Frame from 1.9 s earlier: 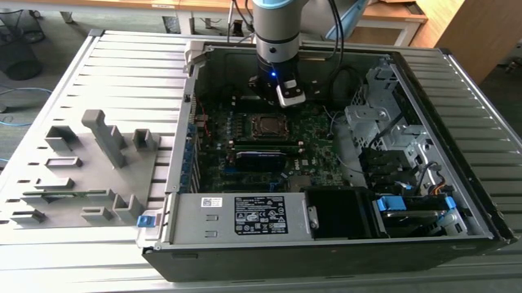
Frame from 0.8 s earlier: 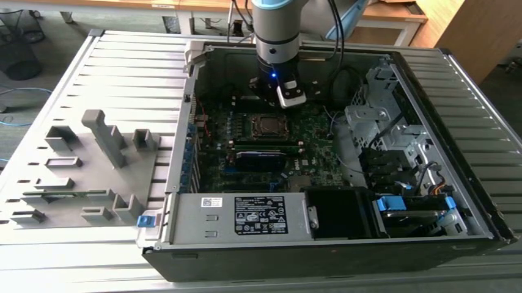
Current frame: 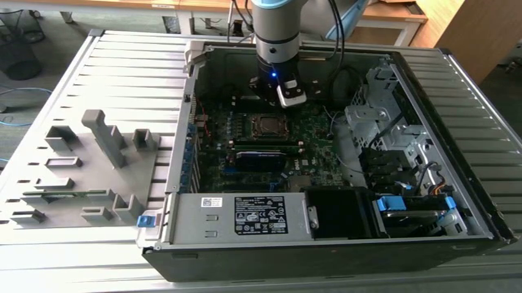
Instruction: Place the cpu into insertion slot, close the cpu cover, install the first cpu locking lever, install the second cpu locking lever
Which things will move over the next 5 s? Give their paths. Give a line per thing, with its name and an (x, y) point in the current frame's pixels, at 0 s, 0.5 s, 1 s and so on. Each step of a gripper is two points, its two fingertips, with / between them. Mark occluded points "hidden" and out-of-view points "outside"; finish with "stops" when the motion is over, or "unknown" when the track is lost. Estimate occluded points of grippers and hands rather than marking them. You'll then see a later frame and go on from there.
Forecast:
gripper: (280, 113)/(280, 113) (281, 111)/(280, 110) (281, 108)/(281, 108) (281, 108)/(281, 108) (280, 108)/(280, 108) (275, 108)/(275, 107) (272, 107)/(272, 107) stops

